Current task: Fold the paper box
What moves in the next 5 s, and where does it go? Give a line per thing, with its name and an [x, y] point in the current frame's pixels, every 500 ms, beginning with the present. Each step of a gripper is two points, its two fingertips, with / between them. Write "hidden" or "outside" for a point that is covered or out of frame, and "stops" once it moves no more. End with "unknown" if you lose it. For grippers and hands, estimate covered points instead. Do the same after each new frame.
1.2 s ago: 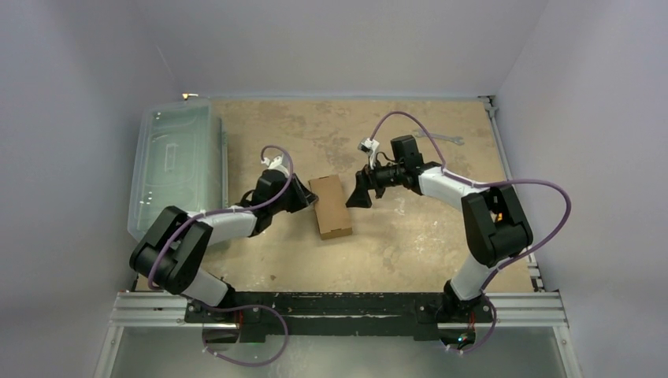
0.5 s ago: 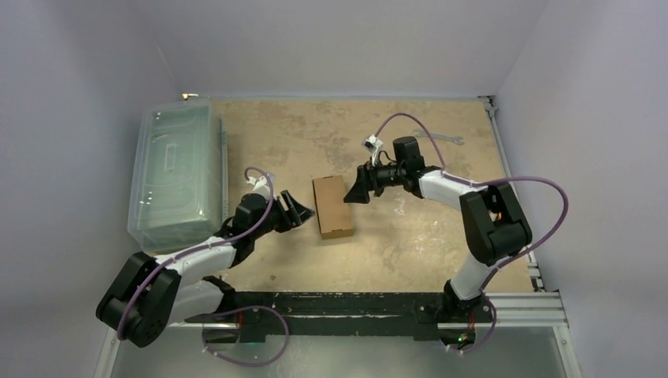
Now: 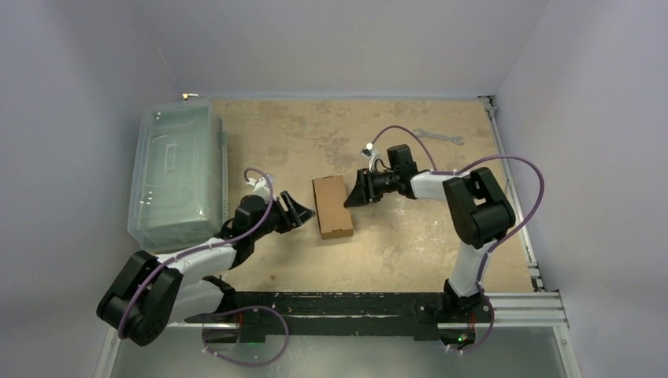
brown cardboard box: [333, 207] [342, 203] [348, 198] [356, 194] [356, 194] [365, 189] [378, 186] [384, 185] [389, 184] stops
robot's left gripper: [302, 217]/[313, 213] [304, 214]/[317, 210] [318, 213]/[333, 208] [330, 206]/[343, 199] [336, 197]/[341, 195] [356, 185]/[358, 184] [384, 174]/[386, 173] [399, 164]/[402, 163] [318, 107]/[339, 114] [271, 134]/[296, 140] [266, 139]/[291, 147]
robot's right gripper: [344, 204]/[350, 202] [355, 198]/[357, 197] [362, 196]/[363, 196] [363, 199]/[365, 199] [376, 177]/[381, 176] [387, 171]/[388, 170] [396, 166]/[397, 166] [409, 174]/[410, 174] [443, 136]/[473, 120] [457, 119]/[495, 106] [460, 130]/[501, 117]

